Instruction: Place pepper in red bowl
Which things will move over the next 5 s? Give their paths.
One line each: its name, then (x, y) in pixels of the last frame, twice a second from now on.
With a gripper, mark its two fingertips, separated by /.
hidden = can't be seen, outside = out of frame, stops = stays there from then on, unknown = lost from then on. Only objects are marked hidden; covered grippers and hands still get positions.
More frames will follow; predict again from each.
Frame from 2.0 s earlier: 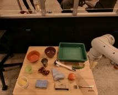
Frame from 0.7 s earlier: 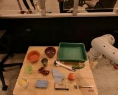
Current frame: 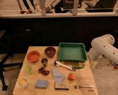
robot's right gripper: (91, 68)/(87, 55) (91, 68)/(88, 55) (90, 68)/(87, 56) (89, 71)/(86, 58) (88, 73)/(84, 61) (88, 74)/(84, 63) (87, 75)/(83, 64) (85, 75)/(81, 65) (83, 76)/(78, 65) (83, 75)/(78, 65) (81, 73)/(78, 67)

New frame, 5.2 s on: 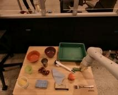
green pepper: (78, 69) (78, 68) (80, 65) (79, 62) (79, 61) (77, 62) (72, 61) (65, 61) (58, 60) (56, 60) (54, 59)
robot's right gripper: (81, 71)/(79, 68) (81, 68)/(80, 68) (83, 65)/(83, 64) (83, 62)/(82, 61) (82, 62)/(82, 61) (82, 62)/(82, 61) (75, 62)/(74, 61) (68, 61)/(68, 60) (62, 60)/(61, 59) (57, 58)/(56, 57) (57, 58)/(56, 57)

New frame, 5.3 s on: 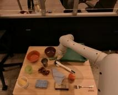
green pepper: (53, 59) (53, 56) (48, 56) (44, 55) (40, 55) (36, 56) (33, 57) (31, 57) (31, 57) (32, 58) (32, 58)
robot's right gripper: (57, 58)/(56, 57) (56, 56)/(56, 55) (52, 55)/(52, 54) (47, 54)/(47, 54) (44, 53)/(43, 53) (39, 55)/(38, 54) (36, 56)/(35, 55) (34, 56)/(34, 55) (35, 57)/(33, 55) (38, 59)/(31, 52) (38, 59)/(31, 52)

